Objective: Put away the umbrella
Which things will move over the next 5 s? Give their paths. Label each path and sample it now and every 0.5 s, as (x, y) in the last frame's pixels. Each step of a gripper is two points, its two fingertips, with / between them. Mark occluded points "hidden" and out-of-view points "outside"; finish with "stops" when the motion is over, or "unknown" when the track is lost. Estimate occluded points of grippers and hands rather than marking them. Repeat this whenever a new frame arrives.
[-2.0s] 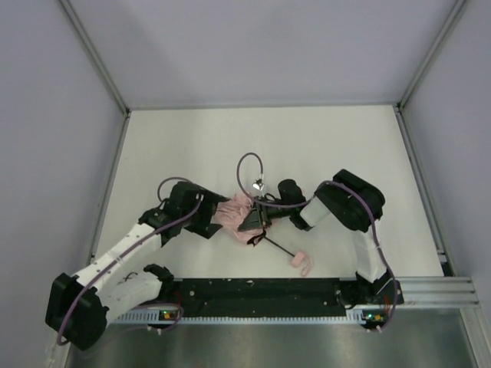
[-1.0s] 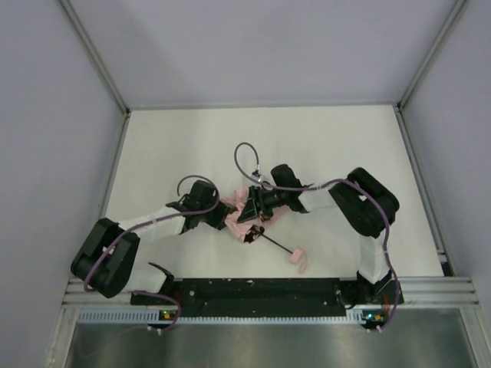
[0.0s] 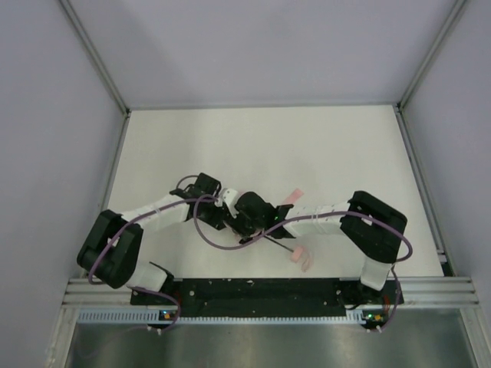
pink folding umbrella: (252, 226) (252, 228) (253, 229) (254, 230) (256, 221) (258, 205) (259, 189) (262, 197) (258, 221) stops
robot's left gripper: (229, 225)/(234, 216) (219, 225)/(231, 204) (226, 232)/(238, 211) (235, 223)/(240, 216) (233, 219)/(237, 211) (238, 196)/(239, 188) (240, 180)/(239, 172) (248, 187)/(248, 179) (239, 212)/(244, 205) stops
robot's right gripper: (236, 228)/(241, 219) (238, 226)/(241, 223) (237, 231)/(239, 230) (240, 227)/(242, 229) (250, 196)/(260, 203) (294, 198)/(301, 215) (273, 207)/(275, 220) (261, 177)/(261, 177) (261, 175)/(261, 175) (266, 183)/(267, 184) (265, 188)/(282, 182)

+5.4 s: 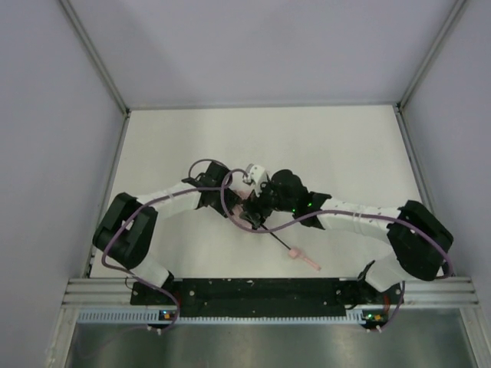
robot's left gripper: (236, 213)/(241, 205) (237, 214)/(243, 206) (233, 219)/(248, 199) (230, 221)/(243, 203) (234, 221)/(246, 205) (237, 217)/(243, 209) (238, 215)/(244, 209) (238, 215)/(244, 209) (238, 215)/(243, 209) (232, 219)/(244, 204) (229, 217)/(241, 199)
robot's right gripper: (241, 216)/(252, 196) (244, 218)/(250, 208) (246, 215)/(248, 212) (244, 223)/(246, 221) (244, 221)/(245, 222) (244, 220)/(245, 221) (248, 213)/(255, 215) (242, 216)/(253, 203) (243, 218)/(249, 210) (242, 215)/(245, 211) (241, 218)/(244, 216)

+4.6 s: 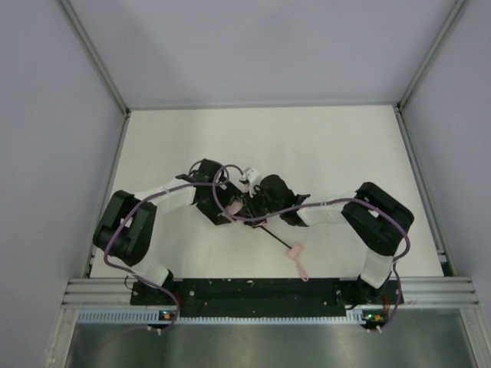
pink folding umbrella: (256, 220) (255, 223) (255, 226) (255, 225) (255, 224) (255, 222) (256, 222) (256, 222) (256, 225) (256, 228) (263, 212)
robot's left gripper: (229, 221)/(244, 202) (231, 216)/(242, 200) (234, 214)/(239, 207) (234, 215)/(240, 207) (235, 215)/(240, 206) (234, 214)/(240, 206) (236, 213)/(241, 205) (236, 213)/(242, 205) (239, 215)/(244, 206) (239, 214)/(244, 207) (251, 190)/(253, 186)
robot's right gripper: (242, 214)/(245, 211) (241, 218)/(244, 216) (243, 215)/(246, 216) (242, 220)/(255, 211) (250, 222)/(255, 216) (250, 219)/(251, 217) (248, 228)/(259, 216) (252, 222)/(256, 218) (249, 226)/(252, 225) (252, 222)/(267, 217) (288, 185)/(291, 199)

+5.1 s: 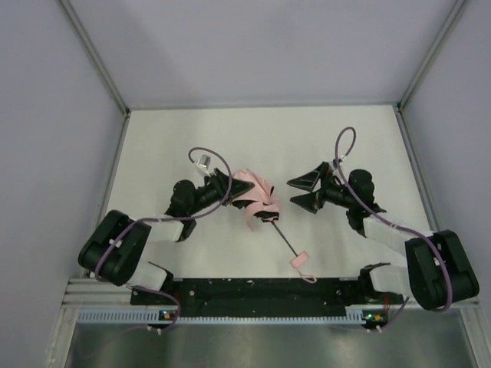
pink folding umbrella: (264, 210) (264, 186) (264, 171) (264, 167) (263, 168) (263, 169) (264, 179) (263, 199) (260, 206) (257, 220) (256, 225)
robot's left gripper: (251, 188)/(253, 184) (252, 163)/(250, 159) (247, 154)/(245, 148) (246, 152)/(243, 146) (246, 154)/(243, 148) (245, 156)/(241, 149) (248, 161)/(243, 154) (246, 188)/(248, 180) (237, 199)/(242, 190) (237, 204)/(242, 194) (232, 215)/(238, 206)
robot's right gripper: (289, 184)/(291, 199) (273, 203)/(273, 221) (261, 198)/(259, 215) (251, 199)/(251, 205) (249, 194)/(248, 197) (246, 187)/(245, 195) (247, 181)/(247, 181) (250, 159)/(250, 159) (257, 176)/(257, 176) (255, 182)/(255, 182) (262, 183)/(265, 191)

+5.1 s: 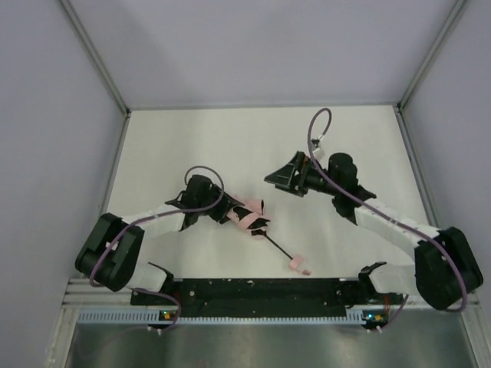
pink folding umbrella: (256, 225) (267, 178) (268, 145) (269, 142) (269, 140) (269, 138) (269, 141) (270, 155) (266, 187) (260, 209) (261, 202)
robot's left gripper: (237, 213)/(243, 204) (252, 160)/(251, 155) (251, 127)/(248, 122) (251, 125)/(247, 120) (251, 124)/(247, 118) (251, 123)/(246, 117) (253, 125)/(248, 119) (254, 141)/(251, 133) (248, 185)/(250, 175) (238, 206)/(242, 197) (244, 199)/(247, 190)
robot's right gripper: (267, 179)/(276, 185) (300, 168)/(301, 186) (264, 175)/(262, 199) (260, 166)/(258, 184) (252, 173)/(252, 181) (251, 174)/(251, 178) (250, 175)/(249, 176) (265, 157)/(265, 157) (266, 155)/(266, 155) (268, 171)/(268, 171) (278, 176)/(281, 190)

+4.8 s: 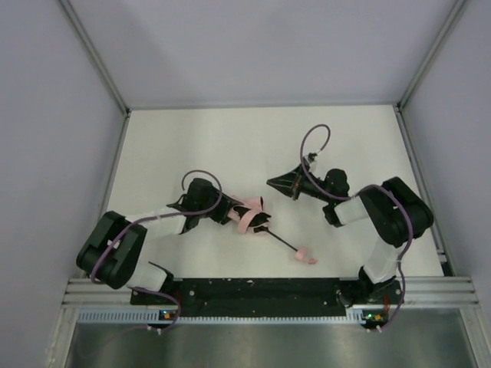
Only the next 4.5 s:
pink folding umbrella: (257, 222) (267, 171) (271, 145) (272, 143) (272, 142) (272, 141) (265, 172) (261, 198) (258, 210) (258, 212)
robot's left gripper: (237, 213)/(242, 204) (252, 157)/(251, 151) (254, 127)/(251, 122) (255, 127)/(252, 121) (255, 126)/(252, 121) (255, 126)/(251, 120) (247, 160)/(246, 153) (240, 191)/(243, 182) (237, 205)/(240, 195) (237, 205)/(241, 195)
robot's right gripper: (269, 181)/(269, 181) (288, 169)/(290, 186) (268, 180)/(267, 202) (259, 173)/(258, 191) (256, 172)/(255, 185) (250, 176)/(250, 176) (270, 148)/(270, 148) (262, 169)/(262, 169) (258, 186)/(258, 186) (250, 198)/(250, 198)

